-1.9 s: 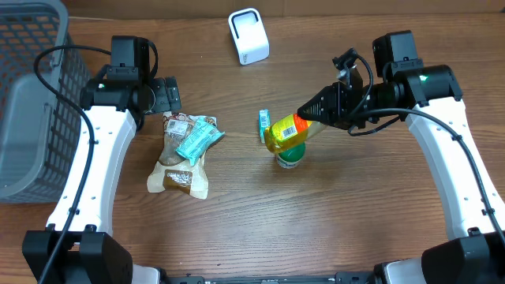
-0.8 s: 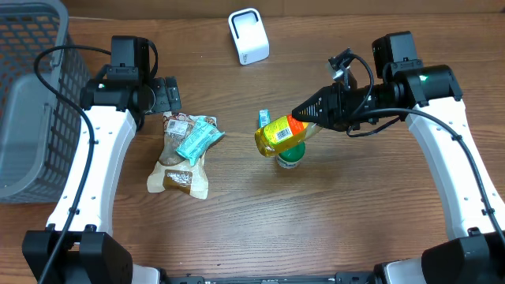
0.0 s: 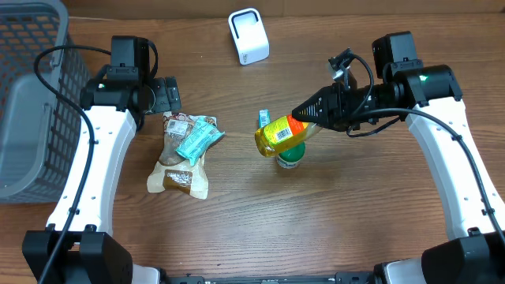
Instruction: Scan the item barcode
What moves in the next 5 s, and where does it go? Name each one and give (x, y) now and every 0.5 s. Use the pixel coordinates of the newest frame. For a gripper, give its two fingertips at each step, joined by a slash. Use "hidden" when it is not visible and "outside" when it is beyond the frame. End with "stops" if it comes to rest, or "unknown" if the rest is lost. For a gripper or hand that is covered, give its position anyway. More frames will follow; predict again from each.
yellow liquid bottle with silver cap: (288, 133) (281, 148) (276, 151) stops
robot's right gripper: (297, 115)/(303, 118) (288, 130)/(293, 131) (282, 133)/(287, 133) (282, 132)/(287, 132) stops

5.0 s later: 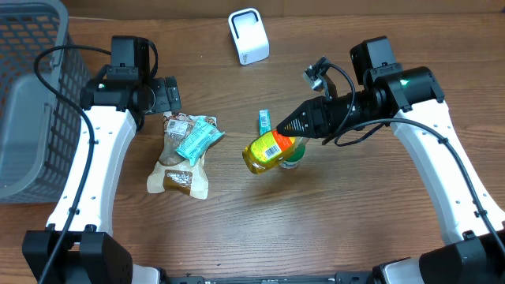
yellow liquid bottle with silver cap: (275, 148) (274, 144) (272, 121) (264, 53) (256, 32) hidden hidden hidden (251, 8) (289, 8) (327, 7)
robot's right gripper: (282, 129)/(287, 128) (282, 127)/(287, 126) (283, 100)/(288, 99) (268, 45)/(278, 36) (253, 32)/(260, 21) (245, 12)/(250, 1) (239, 9)/outside (239, 14)/(242, 4) (240, 19)/(243, 9) (239, 13)/(242, 4) outside

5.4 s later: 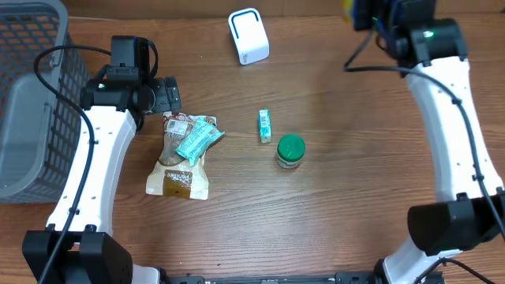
yellow liquid bottle with silver cap: (357, 7) (391, 66) (400, 102) (403, 117) (424, 126) (429, 129) stops
robot's right gripper: (361, 5)/(375, 3) (404, 67)/(417, 70) (399, 89)/(411, 92) (401, 103)/(412, 106) (437, 112)/(448, 117) (425, 105)/(460, 124) (432, 94)/(469, 114) (335, 75)/(376, 82) (262, 102)/(302, 95) stops

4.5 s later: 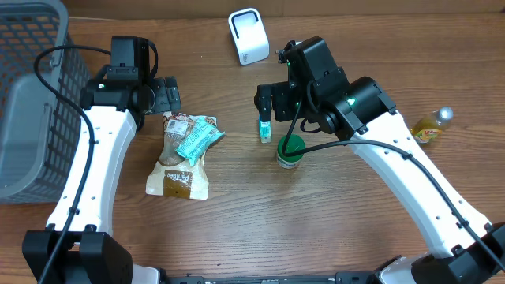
robot's right gripper: (260, 102)/(300, 94) (261, 103)/(301, 95) (264, 109)/(304, 102) (266, 118)/(306, 111) (268, 123)/(307, 115) (269, 121)/(308, 114) (269, 127)/(307, 119) (271, 134)/(309, 128) (274, 139)/(311, 140) (276, 139)/(311, 153) (276, 134)/(308, 153)

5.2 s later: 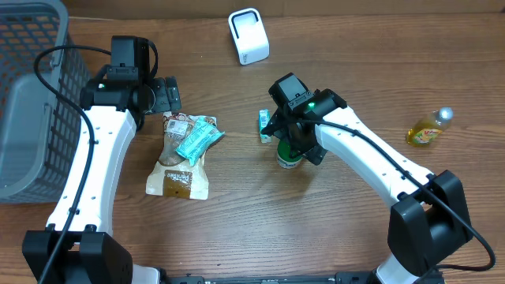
robot's right gripper: (276, 134)/(308, 152) (275, 130)/(306, 152) (276, 126)/(305, 149) (277, 124)/(306, 148) (279, 125)/(308, 148) (280, 125)/(309, 149) (280, 125)/(309, 149) (283, 125)/(312, 148) (284, 130)/(314, 153) stops

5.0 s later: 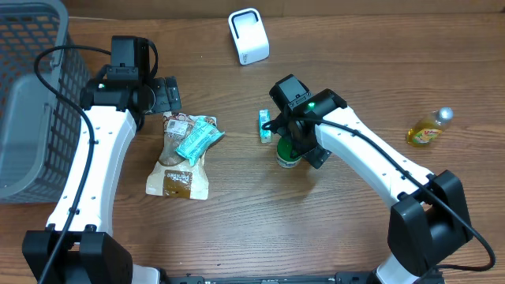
robot's right gripper: (283, 133)/(313, 156) (282, 135)/(311, 157) (285, 137)/(308, 155) (292, 143)/(313, 156) (280, 139)/(314, 141) (279, 150)/(316, 157) (282, 149)/(307, 154) (277, 141)/(298, 141) (276, 150)/(301, 134) (273, 148)/(309, 142) (266, 145)/(298, 149)

